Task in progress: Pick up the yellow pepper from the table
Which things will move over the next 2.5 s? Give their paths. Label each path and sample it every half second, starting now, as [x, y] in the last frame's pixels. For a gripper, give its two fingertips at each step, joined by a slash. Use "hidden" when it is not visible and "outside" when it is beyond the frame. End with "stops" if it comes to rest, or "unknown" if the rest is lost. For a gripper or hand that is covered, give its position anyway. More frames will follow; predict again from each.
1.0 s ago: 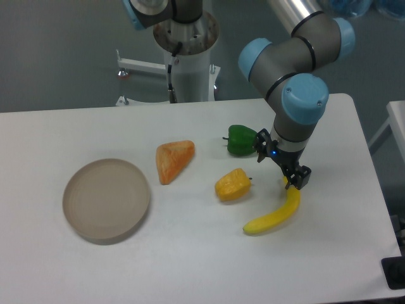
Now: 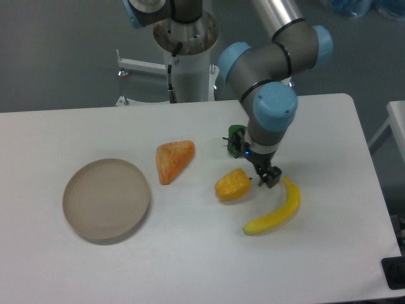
yellow pepper: [233, 185] [233, 185] [233, 185] [234, 185] [240, 181] [258, 177]
black robot gripper: [239, 156]/[270, 186] [220, 161]/[249, 191] [218, 168]/[244, 196] [224, 175]/[245, 196] [233, 174]/[251, 192] [253, 169]/[275, 187]

